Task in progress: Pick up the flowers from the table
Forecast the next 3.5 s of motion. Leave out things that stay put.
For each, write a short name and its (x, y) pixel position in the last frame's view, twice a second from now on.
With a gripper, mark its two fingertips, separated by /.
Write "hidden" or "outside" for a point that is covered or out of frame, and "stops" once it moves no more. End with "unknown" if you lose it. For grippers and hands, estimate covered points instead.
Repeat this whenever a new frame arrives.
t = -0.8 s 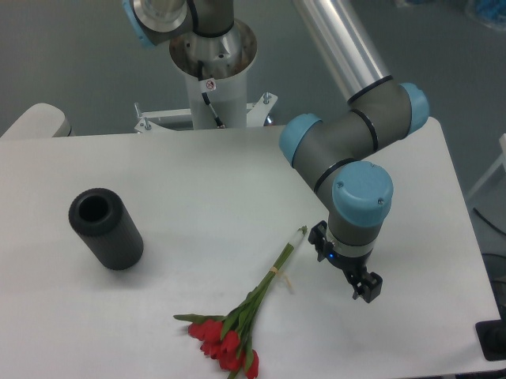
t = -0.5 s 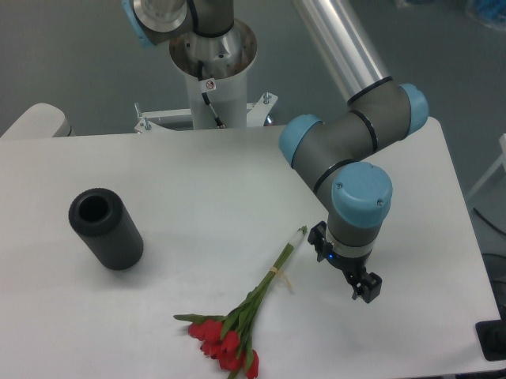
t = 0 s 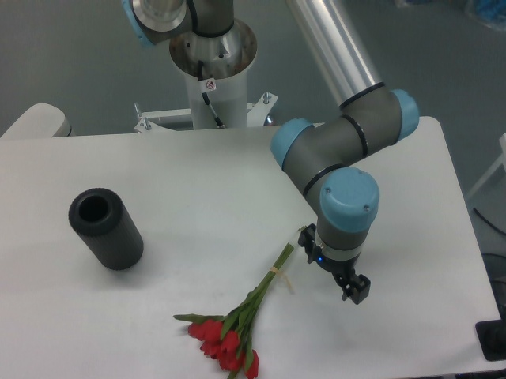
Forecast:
bunch of red tulips: (244, 313) (244, 313) (244, 313) (244, 313) (244, 313) (247, 314) (274, 307) (301, 298)
gripper: (347, 293)/(315, 259) (326, 301)/(293, 270) (294, 298)/(261, 270) (276, 298)/(242, 274) (264, 294)/(258, 291) (264, 293)/(264, 293) (289, 288)/(289, 288) (321, 280)/(321, 280)

